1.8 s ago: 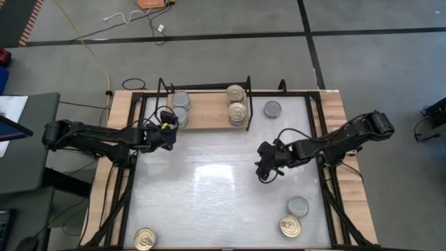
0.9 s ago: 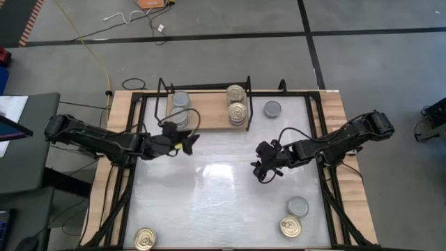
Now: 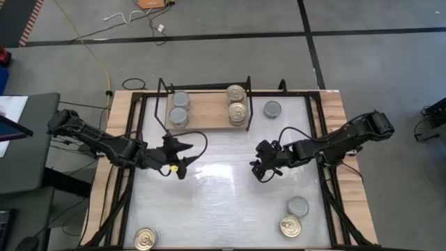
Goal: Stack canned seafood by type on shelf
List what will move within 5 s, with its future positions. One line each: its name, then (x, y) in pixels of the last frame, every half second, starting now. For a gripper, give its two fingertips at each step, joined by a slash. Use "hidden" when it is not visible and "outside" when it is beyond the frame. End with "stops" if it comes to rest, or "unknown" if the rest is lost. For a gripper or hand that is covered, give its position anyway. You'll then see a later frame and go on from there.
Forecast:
robot's left gripper: (194, 146)/(199, 156) (194, 146)/(199, 156) (194, 146)/(199, 156) (194, 146)/(199, 156) (193, 147)/(198, 156) (186, 157)/(190, 167) (165, 187)/(169, 195) (138, 234)/(144, 240) (142, 235)/(150, 240) (191, 194)/(198, 198) (215, 174)/(220, 179)

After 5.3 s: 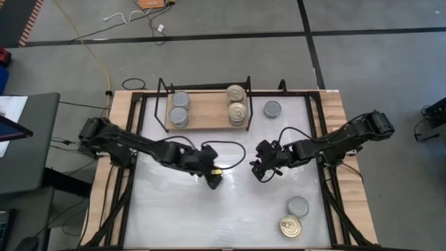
robot's left gripper: (216, 169)/(221, 175) (203, 168)/(206, 173) (197, 170)/(201, 175) (197, 171)/(201, 176) (198, 170)/(201, 174) (197, 172)/(202, 174) (197, 170)/(202, 172) (195, 169)/(204, 172) (195, 170)/(204, 171) (201, 178)/(210, 178) (202, 178)/(211, 178)
robot's right gripper: (250, 163)/(256, 156) (250, 163)/(256, 156) (246, 163)/(251, 157) (245, 159)/(251, 154) (227, 165)/(233, 160) (223, 175)/(231, 172) (220, 178)/(227, 174) (217, 179)/(225, 175) (218, 176)/(223, 174) stops

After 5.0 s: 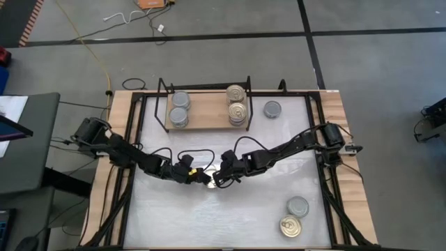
robot's left gripper: (202, 178)/(211, 178) (205, 182)/(214, 182) (209, 189)/(217, 188) (207, 190)/(216, 190) (202, 182)/(212, 183) (205, 189)/(214, 188) (205, 191)/(214, 190) (209, 187)/(218, 185) (209, 185)/(217, 183) (210, 186)/(217, 183) (209, 190)/(217, 188)

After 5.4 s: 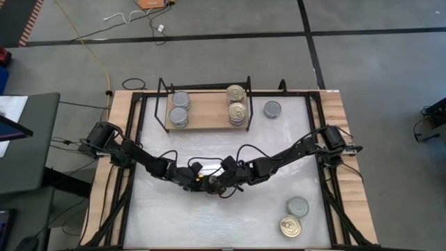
gold pull-tab can: (213, 184) (214, 185) (216, 185) (217, 184) (219, 178) (220, 145) (218, 125) (217, 122) (217, 119) (217, 118) (220, 114)
robot's left gripper: (209, 192)/(216, 192) (210, 193)/(214, 193) (211, 192)/(215, 192) (212, 191)/(216, 191) (215, 185)/(219, 184) (223, 151)/(226, 147) (218, 126)/(220, 121) (215, 122)/(218, 116) (213, 120)/(216, 114) (214, 120)/(216, 112) (217, 120)/(220, 111)
robot's right gripper: (218, 177)/(218, 177) (217, 177)/(218, 177) (226, 173)/(229, 171) (250, 170)/(254, 166) (263, 178)/(266, 175) (266, 165)/(268, 162) stops

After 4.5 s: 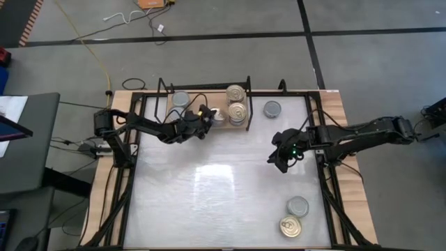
silver can: (272, 109) (272, 109) (272, 109) (272, 109) (272, 109) (272, 109) (272, 111) (272, 116) (268, 153) (231, 184) (228, 184)
robot's left gripper: (214, 120)/(216, 112) (217, 120)/(220, 111) (214, 127)/(220, 119) (216, 124)/(224, 121) (215, 147)/(224, 151) (209, 162)/(217, 171) (204, 164)/(212, 172) (195, 166)/(204, 175) (189, 169)/(197, 178) (192, 174)/(199, 185) (199, 182)/(205, 192)
robot's right gripper: (267, 162)/(268, 158) (268, 163)/(269, 160) (267, 163)/(269, 159) (267, 163)/(269, 159) (271, 158)/(273, 155) (278, 129)/(279, 129) (271, 113)/(271, 113) (274, 122)/(274, 122) (274, 156)/(274, 156) (237, 184)/(237, 183) (230, 178)/(230, 178)

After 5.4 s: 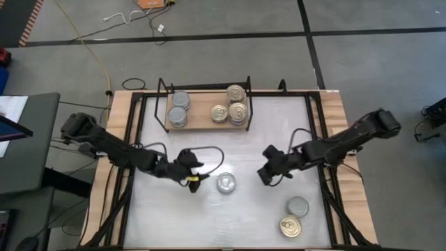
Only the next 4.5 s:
robot's left gripper: (204, 167)/(209, 177) (208, 170)/(212, 180) (208, 176)/(213, 185) (212, 180)/(218, 189) (213, 180)/(219, 189) (212, 180)/(219, 189) (213, 176)/(220, 186) (213, 175)/(220, 183) (210, 179)/(218, 183) (211, 176)/(220, 178)
robot's right gripper: (257, 172)/(258, 172) (246, 173)/(247, 173) (235, 179)/(238, 176) (233, 181)/(236, 178) stops

